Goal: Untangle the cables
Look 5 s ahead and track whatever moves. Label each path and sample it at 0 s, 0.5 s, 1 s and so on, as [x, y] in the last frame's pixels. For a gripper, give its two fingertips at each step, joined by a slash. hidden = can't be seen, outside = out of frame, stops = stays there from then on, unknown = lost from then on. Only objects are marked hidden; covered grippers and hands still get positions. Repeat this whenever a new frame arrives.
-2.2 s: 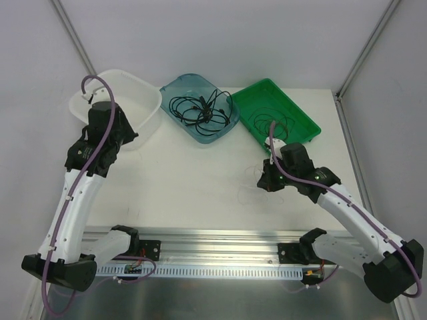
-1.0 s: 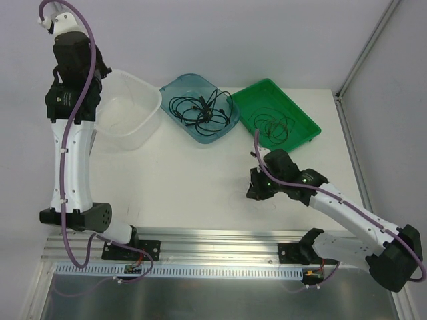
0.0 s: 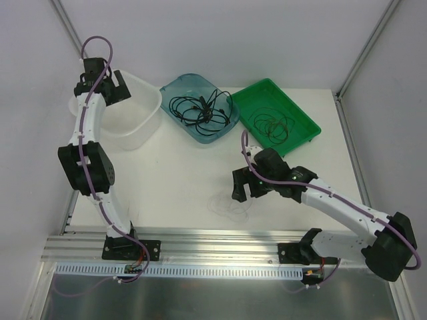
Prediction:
thin white cable: [230, 206] [230, 206] [230, 206] [230, 206] [224, 198] [217, 175] [219, 153] [213, 145] [208, 138] [208, 132] [201, 125]
thin white cable: [228, 206] [228, 206] [228, 206] [228, 206] [222, 201] [213, 186] [216, 172] [212, 168] [208, 165] [207, 160] [204, 157]
robot's left gripper: [106, 105]/[127, 96] [153, 132]/[176, 130] [208, 182]/[226, 186] [222, 186]/[231, 190] [224, 187]/[225, 187] [215, 155]/[215, 155] [208, 141]/[208, 141] [201, 136]/[202, 136] [195, 124]/[196, 124] [197, 120]/[198, 120] [191, 108]/[191, 108]
robot's right gripper: [233, 196]/[252, 189] [242, 194]/[262, 187] [250, 199]/[271, 195] [253, 200]/[275, 197] [248, 204]/[269, 201] [231, 198]/[249, 195] [215, 190]/[230, 186] [203, 185]/[211, 182] [196, 187]/[205, 180] [190, 178]/[205, 168] [193, 178]/[206, 171]

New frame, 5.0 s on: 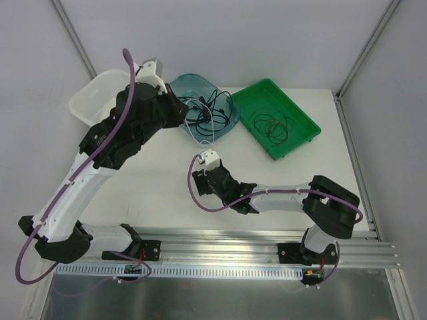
thin white cable: [201, 125] [175, 113] [170, 114] [174, 118] [178, 123] [184, 135] [195, 159] [201, 170] [202, 170] [190, 180] [185, 176]
thin white cable: [204, 157] [188, 160] [184, 164] [188, 167] [189, 168] [194, 165] [207, 161] [214, 162] [217, 167] [219, 180] [228, 178]
robot's left gripper: [187, 106]/[188, 106] [145, 74]/[145, 74] [159, 94]/[159, 94] [159, 96]/[159, 96] [160, 97]/[161, 97] [157, 121]/[157, 121] [157, 175]/[157, 175] [150, 196]/[150, 196] [166, 185]/[167, 185] [178, 171]/[178, 171] [174, 161]/[174, 161]
robot's right gripper: [196, 180]/[209, 172] [215, 184]/[228, 179] [196, 178]/[209, 169] [185, 167]/[194, 157] [183, 168]/[190, 162] [205, 154]/[205, 154] [220, 146]/[220, 146] [225, 146]/[225, 146] [217, 150]/[217, 150] [208, 176]/[208, 176] [238, 165]/[238, 165]

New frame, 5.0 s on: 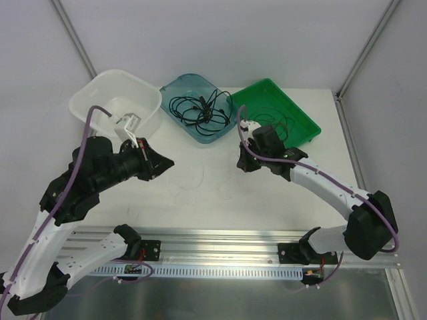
thin white cable: [185, 180] [172, 121] [126, 90] [120, 113] stops
thin white cable: [228, 178] [230, 181] [231, 180] [231, 181] [231, 181] [232, 181] [231, 181] [225, 183] [196, 181] [145, 115] [127, 113]
robot's left gripper: [174, 161]/[174, 161] [150, 81]/[151, 81] [105, 57]/[106, 57] [108, 106]/[130, 98] [176, 144]/[199, 146] [211, 164]/[234, 169] [229, 164]/[249, 166] [233, 169]/[233, 169] [216, 168]/[217, 168] [155, 80]/[155, 80] [122, 87]/[127, 86]
robot's right gripper: [238, 165]/[238, 165] [246, 191]/[247, 191] [243, 194]/[244, 193] [245, 195]/[246, 195] [242, 200]/[257, 194] [265, 195]/[287, 192] [282, 198]/[305, 199] [283, 198]/[306, 199] [284, 198]/[307, 199] stops

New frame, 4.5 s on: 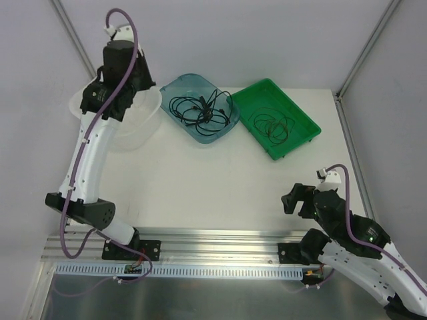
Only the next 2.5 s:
thin white cable: [141, 110] [126, 114] [121, 115] stops
robot's left gripper: [149, 75]/[150, 75] [119, 90]/[129, 87] [104, 104]/[128, 95] [98, 154]/[129, 153] [81, 206]/[111, 204] [73, 210]/[101, 202]
robot's right gripper: [284, 197]/[307, 198] [285, 196]/[309, 197] [301, 190]/[327, 193] [326, 190]/[353, 195] [343, 200]/[367, 204] [346, 202]/[371, 205]

